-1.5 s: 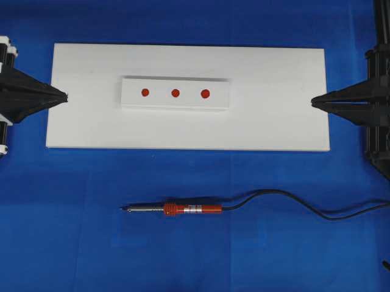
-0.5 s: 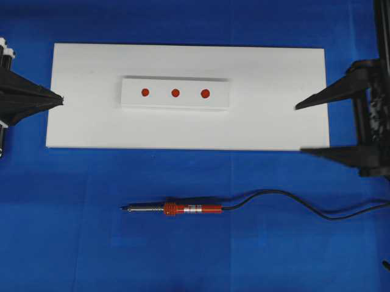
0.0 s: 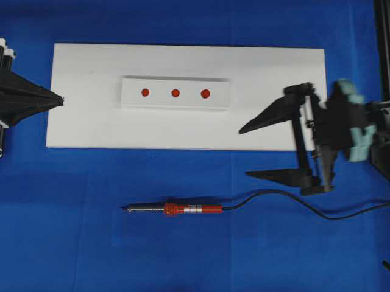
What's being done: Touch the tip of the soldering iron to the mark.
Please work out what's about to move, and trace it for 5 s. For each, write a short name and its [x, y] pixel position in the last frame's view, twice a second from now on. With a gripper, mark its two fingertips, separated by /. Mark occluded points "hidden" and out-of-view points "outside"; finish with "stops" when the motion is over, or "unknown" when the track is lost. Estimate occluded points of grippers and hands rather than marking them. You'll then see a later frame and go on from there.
red-handled soldering iron: [175, 209] [175, 209] [175, 209] [175, 209] [173, 208] [175, 207] [177, 202] [178, 183] [179, 164] [183, 142] [192, 116]
robot's right gripper: [253, 180]/[245, 130] [210, 211]/[206, 166] [190, 222]/[192, 183] [185, 227]/[187, 190] [181, 213]/[181, 208] [179, 213]/[179, 208] [187, 209]/[187, 204] [193, 202]/[193, 195] [193, 195]/[193, 189] [193, 126]/[194, 120] [198, 75]/[200, 70]

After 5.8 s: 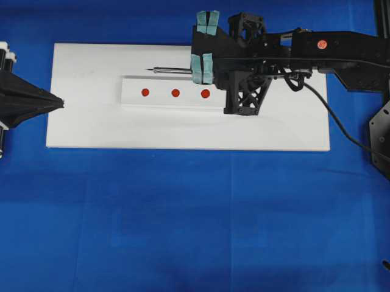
red-handled soldering iron: [205, 72] [208, 75] [205, 78] [198, 86] [193, 93] [193, 93] [193, 93] [194, 89] [202, 79] [213, 75] [227, 73]
robot's right gripper: [217, 76]/[218, 70] [220, 78]/[221, 73] [218, 79]/[219, 74] [208, 91]/[209, 86] [204, 95]/[205, 90] [204, 95]/[205, 90] [204, 95]/[205, 90] [205, 95]/[206, 90] [209, 79]/[210, 74] [214, 72]/[215, 67] [240, 77]/[241, 71]

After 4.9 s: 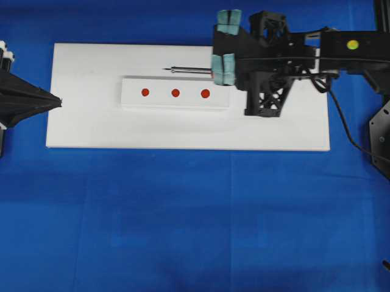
red-handled soldering iron: [222, 72] [234, 75] [237, 77] [234, 83] [228, 91] [225, 94] [225, 94] [227, 92] [231, 81] [236, 60] [243, 61]
robot's right gripper: [234, 76]/[235, 71] [251, 79]/[252, 73] [251, 80]/[252, 74] [244, 90]/[245, 84] [236, 97]/[237, 92] [237, 96]/[238, 91] [237, 96]/[238, 91] [237, 96]/[238, 91] [241, 81]/[242, 76] [251, 64]/[253, 58] [252, 64]/[253, 58]

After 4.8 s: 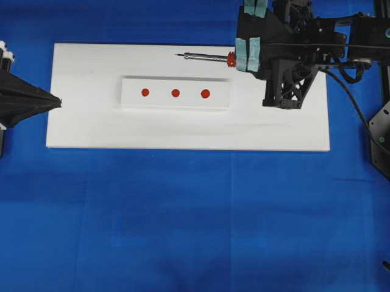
red-handled soldering iron: [236, 60] [255, 62] [266, 64] [264, 75] [258, 95] [256, 96] [254, 97] [253, 97] [253, 97] [255, 94] [267, 64]
robot's right gripper: [251, 65]/[253, 59] [265, 66]/[267, 60] [281, 70]/[283, 64] [277, 80]/[278, 74] [266, 99]/[267, 94] [264, 102]/[265, 97] [265, 100]/[266, 96] [265, 101]/[266, 96] [265, 101]/[266, 96] [266, 98]/[267, 93] [278, 68]/[280, 62]

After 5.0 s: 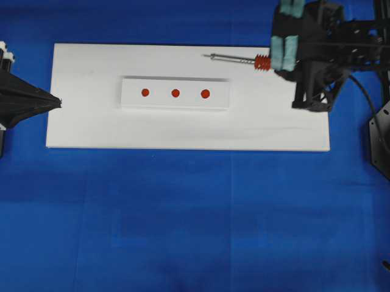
red-handled soldering iron: [267, 63] [273, 57] [268, 90] [264, 159] [253, 215] [208, 215] [171, 215] [168, 212] [174, 212] [174, 205] [173, 203]
robot's right gripper: [279, 67]/[280, 61] [284, 62]/[286, 56] [280, 96]/[281, 90] [279, 180]/[280, 174] [271, 220]/[272, 213] [231, 213]/[232, 207] [180, 219]/[181, 213] [179, 216]/[180, 209] [182, 214]/[183, 208] [184, 207]/[184, 202] [183, 206]/[183, 201]

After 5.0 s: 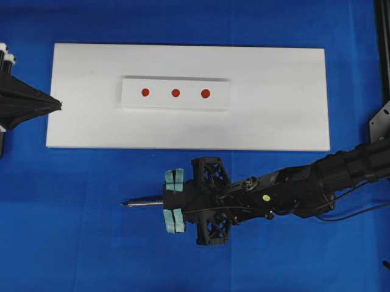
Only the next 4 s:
robot's right gripper: [183, 206]/[183, 201] [183, 215]/[185, 199] [189, 220]/[197, 182] [197, 210]/[208, 166] [206, 196]/[217, 150] [198, 114]/[215, 72] [212, 96]/[230, 55] [272, 89]/[289, 45] [316, 98]/[328, 56]

